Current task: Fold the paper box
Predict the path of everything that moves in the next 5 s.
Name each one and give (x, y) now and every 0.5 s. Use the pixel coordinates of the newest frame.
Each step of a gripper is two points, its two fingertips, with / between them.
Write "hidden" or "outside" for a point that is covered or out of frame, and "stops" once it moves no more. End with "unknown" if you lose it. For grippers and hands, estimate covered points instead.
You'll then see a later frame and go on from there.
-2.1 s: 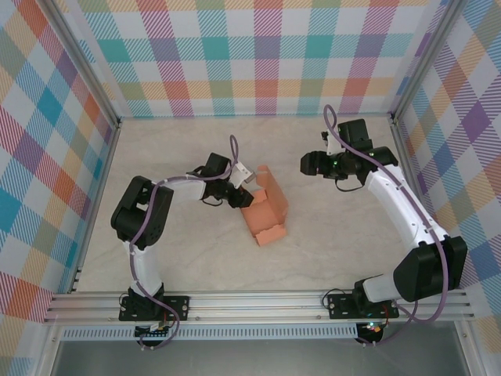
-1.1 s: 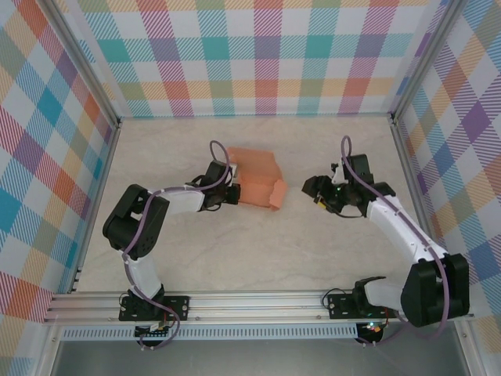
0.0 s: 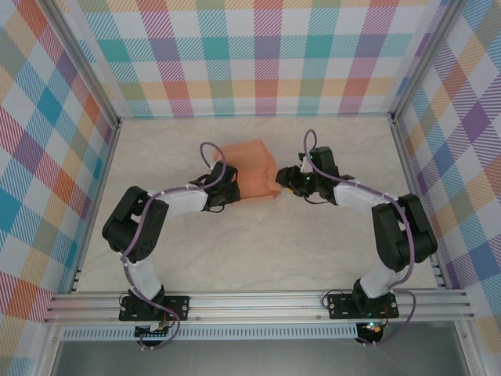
salmon-pink paper box: (248, 171) (246, 170) (245, 170) (247, 171) (251, 171) (266, 167) (270, 168) (262, 179) (260, 178) (262, 176) (265, 174)
robot's left gripper: (232, 193)/(234, 193) (231, 193)/(232, 193) (229, 193)/(230, 193) (229, 192)/(231, 191) (230, 191)/(244, 186) (220, 186)/(241, 180) (229, 168)/(249, 175) (232, 182)/(251, 193) (217, 178)/(236, 195) (229, 187)/(244, 208) (231, 177)/(247, 198)
robot's right gripper: (275, 179)/(281, 184) (273, 181)/(280, 186) (265, 184)/(271, 187) (266, 188)/(272, 189) (273, 190)/(275, 190) (292, 188)/(293, 188) (274, 181)/(274, 181) (268, 204)/(269, 204) stops

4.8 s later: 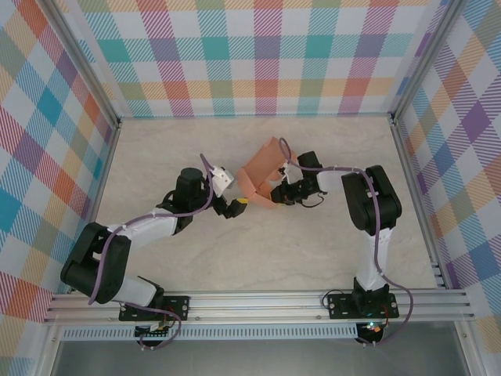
salmon-pink paper box: (265, 174) (264, 175) (257, 182) (258, 184) (258, 184) (259, 184) (260, 185) (260, 185) (259, 186) (262, 181) (268, 179)
robot's left gripper: (230, 179)/(246, 199) (229, 177)/(246, 198) (213, 187)/(234, 204) (197, 181)/(221, 185) (195, 175)/(219, 177) (199, 179)/(222, 180) (221, 177)/(242, 186) (234, 176)/(247, 182) (238, 175)/(242, 177) (242, 174)/(243, 174) (247, 173)/(247, 173)
robot's right gripper: (268, 202)/(270, 202) (269, 201)/(270, 202) (275, 196)/(278, 195) (280, 192)/(290, 189) (275, 185)/(285, 181) (273, 189)/(282, 184) (293, 176)/(303, 175) (292, 181)/(302, 181) (290, 183)/(300, 184) (292, 176)/(299, 179) (289, 175)/(294, 186)

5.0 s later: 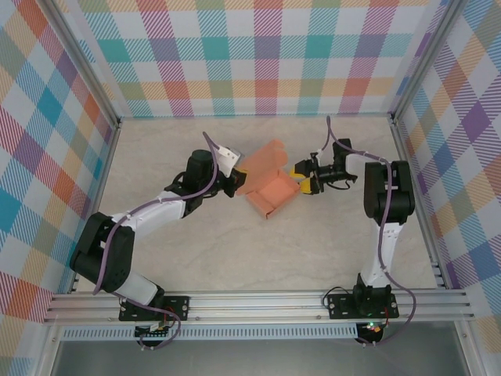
salmon-pink paper box: (268, 179) (269, 179) (269, 179) (269, 183) (267, 179) (267, 180) (267, 178) (266, 175) (266, 175) (263, 173) (256, 170)
robot's left gripper: (247, 173)/(247, 173) (248, 173)/(248, 173) (249, 173)/(249, 174) (249, 177)/(249, 178) (247, 174)/(247, 175) (247, 174)/(247, 174) (245, 171)/(245, 171) (245, 170)/(245, 170) (245, 170)/(245, 170) (244, 169)/(244, 169) (236, 165)/(236, 165)
robot's right gripper: (290, 175)/(295, 186) (284, 177)/(287, 188) (282, 180)/(284, 188) (280, 186)/(284, 193) (283, 179)/(288, 188) (290, 172)/(294, 183) (294, 176)/(300, 187) (291, 177)/(294, 186) (290, 179)/(292, 186) (288, 184)/(293, 192) (290, 182)/(299, 185)

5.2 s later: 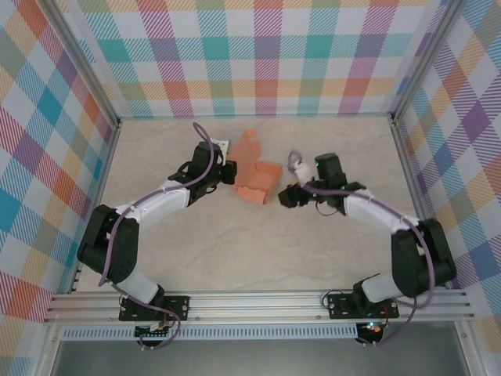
robot's right gripper: (278, 196)/(288, 188) (253, 214)/(254, 196) (247, 193)/(248, 182) (256, 200)/(257, 190) (260, 208)/(262, 201) (259, 207)/(261, 202) (257, 212)/(259, 209) (257, 213)/(261, 210) (250, 204)/(256, 198) (249, 204)/(254, 200) (250, 205)/(253, 203)

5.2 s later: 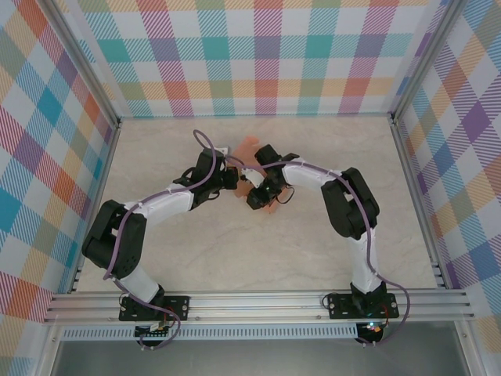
salmon-pink paper box: (258, 175) (261, 176) (258, 175) (253, 172) (253, 170) (254, 169) (255, 170) (254, 171) (256, 172) (266, 181) (268, 196)
robot's left gripper: (235, 174)/(236, 174) (236, 174)/(237, 174) (236, 175)/(236, 175) (236, 174)/(236, 174) (234, 172)/(234, 172) (233, 172)/(234, 172) (234, 172)/(234, 172) (234, 172)/(234, 172) (234, 167)/(234, 167) (244, 173)/(244, 173) (253, 179)/(254, 180)
robot's right gripper: (250, 207)/(253, 205) (249, 208)/(251, 207) (247, 207)/(253, 203) (258, 184)/(272, 175) (271, 179)/(289, 195) (257, 179)/(273, 197) (261, 187)/(272, 197) (260, 186)/(275, 200) (288, 171)/(303, 188) (309, 158)/(323, 170) (317, 165)/(331, 177)

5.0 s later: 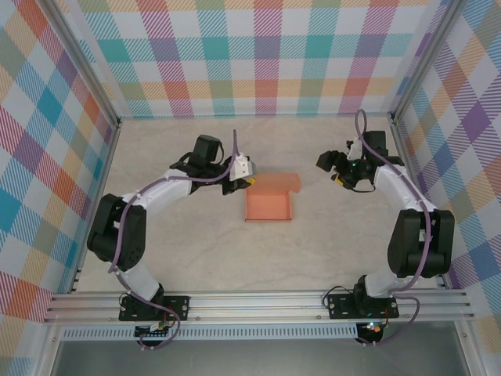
robot's left gripper: (254, 179)/(254, 180) (248, 162)/(254, 187) (220, 168)/(238, 184) (222, 175)/(236, 183) (229, 177)/(241, 183) (232, 176)/(241, 180) (237, 178)/(244, 182) (242, 185)/(247, 187) (244, 184)/(245, 184) (243, 181)/(243, 182) (248, 180)/(248, 180)
robot's right gripper: (317, 165)/(331, 177) (314, 160)/(327, 170) (298, 183)/(313, 180) (294, 181)/(305, 175) (292, 178)/(298, 174) (290, 181)/(294, 177) (290, 188)/(296, 185) (288, 188)/(292, 187) (286, 189)/(289, 189) (285, 186)/(287, 186) (287, 184)/(290, 184)

